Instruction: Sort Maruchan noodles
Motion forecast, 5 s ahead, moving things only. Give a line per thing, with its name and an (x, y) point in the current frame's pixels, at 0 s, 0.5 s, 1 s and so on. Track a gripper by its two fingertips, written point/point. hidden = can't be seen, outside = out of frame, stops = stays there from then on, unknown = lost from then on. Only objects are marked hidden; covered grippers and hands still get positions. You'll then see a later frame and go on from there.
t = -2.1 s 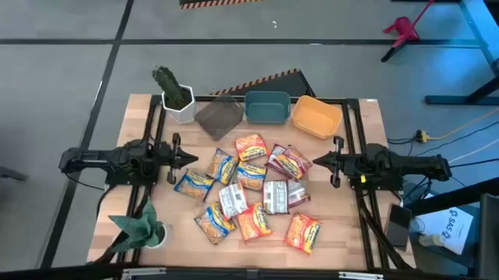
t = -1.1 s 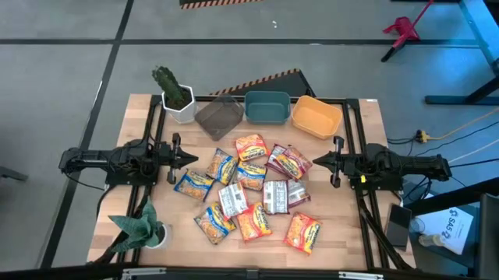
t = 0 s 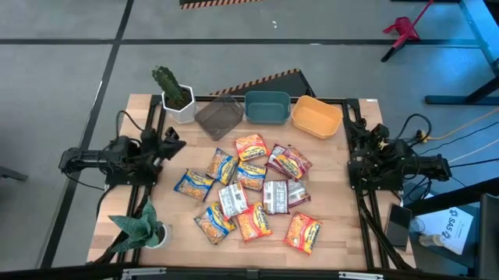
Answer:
maroon noodle packet: (294, 162) (294, 162) (294, 162) (294, 162) (294, 162) (293, 163) (292, 160) (290, 141) (312, 108) (311, 101) (303, 102)
robot's left gripper: (183, 142)/(183, 143) (154, 126)/(153, 127) (157, 121)/(155, 123) (159, 120)/(155, 124) (163, 122)/(159, 125) (164, 121)/(160, 124) (164, 121)/(160, 124) (164, 121)/(160, 124) (164, 116)/(160, 119) (164, 113)/(160, 115) (164, 113)/(160, 115)
robot's right gripper: (343, 118)/(343, 118) (353, 108)/(353, 107) (304, 160)/(307, 146) (303, 171)/(308, 159) (304, 167)/(306, 156) (301, 170)/(301, 164) (302, 169)/(302, 169) (299, 155)/(299, 155) (325, 109)/(325, 109) (322, 114)/(322, 114) (311, 113)/(311, 113)

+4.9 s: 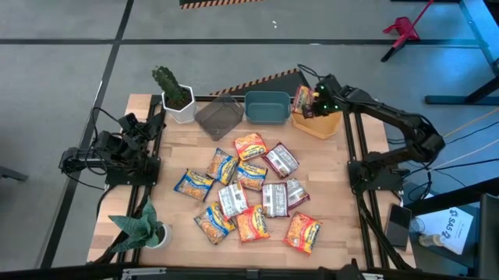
robot's left gripper: (164, 113)/(160, 115) (164, 113)/(160, 115) (164, 113)/(160, 115) (164, 112)/(160, 115) (164, 112)/(160, 114) (165, 112)/(162, 114) (165, 112)/(163, 114) (169, 114)/(166, 116) (172, 117)/(169, 119) stops
robot's right gripper: (312, 111)/(312, 111) (308, 115)/(308, 114) (305, 116)/(311, 114) (307, 115)/(314, 112) (312, 118)/(314, 117) (307, 116)/(308, 116) (305, 113)/(305, 113) (292, 138)/(294, 134) (281, 181)/(287, 170) (282, 197)/(290, 188) (275, 202)/(281, 194)

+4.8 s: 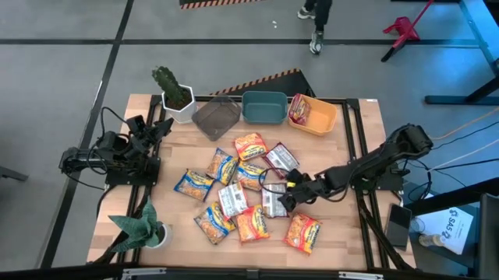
maroon noodle packet: (293, 194) (291, 194) (297, 168) (303, 142) (318, 120) (313, 114) (308, 114) (307, 114) stops
red-orange noodle packet: (252, 223) (249, 226) (247, 228) stops
robot's right gripper: (277, 200)/(285, 191) (276, 201)/(278, 198) (270, 202)/(270, 202) (294, 149)/(294, 149) (326, 107)/(326, 107) (318, 103)/(318, 103) (317, 105)/(317, 105) (315, 106)/(315, 106) (308, 105)/(312, 104) (300, 103)/(308, 99) (291, 120)/(296, 110)

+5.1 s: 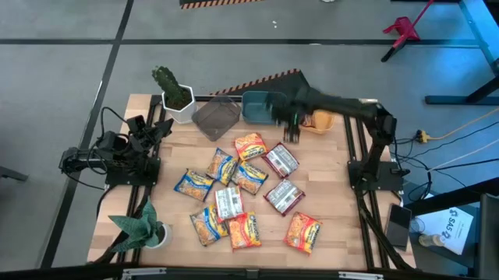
maroon noodle packet: (285, 197) (284, 197) (284, 196) (283, 198) (282, 204) (281, 209) (281, 210) (281, 209) (280, 204) (277, 201) (269, 199)
robot's right gripper: (291, 133)/(293, 122) (292, 196)/(285, 187) (291, 208)/(283, 200) (287, 201)/(280, 193) (284, 196)/(284, 195) (283, 206)/(283, 206) (287, 187)/(286, 184) (285, 224)/(276, 213) (282, 214)/(278, 207) (282, 217)/(282, 216) (282, 201)/(282, 201)

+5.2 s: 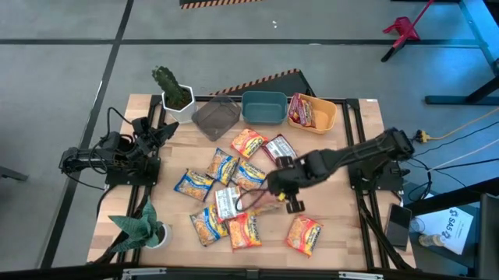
maroon noodle packet: (265, 198) (265, 197) (266, 196) (265, 200) (265, 205) (266, 208) (267, 211) (263, 188) (282, 149) (307, 112) (327, 98)
robot's right gripper: (279, 190)/(279, 190) (273, 190)/(270, 182) (281, 189)/(274, 176) (279, 192)/(272, 182) (274, 201)/(267, 191) (274, 200)/(271, 194) (271, 196)/(271, 196) (271, 178)/(271, 178) (295, 144)/(295, 144) (321, 108)/(321, 108) (339, 92)/(339, 92)

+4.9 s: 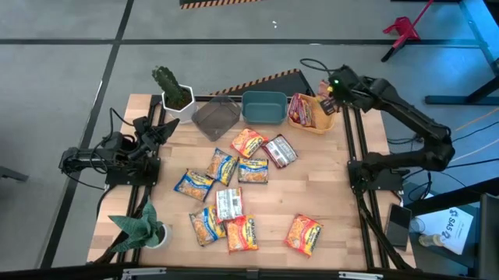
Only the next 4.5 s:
maroon noodle packet: (327, 97) (323, 103) (318, 110) (314, 114) stops
robot's right gripper: (338, 94)/(338, 94) (332, 98)/(332, 98) (322, 101)/(322, 101) (310, 111)/(310, 111) (302, 117)/(308, 111) (293, 168)/(296, 159) (279, 168)/(279, 156) (277, 168)/(278, 154) (282, 161)/(284, 156) (278, 162)/(278, 162)

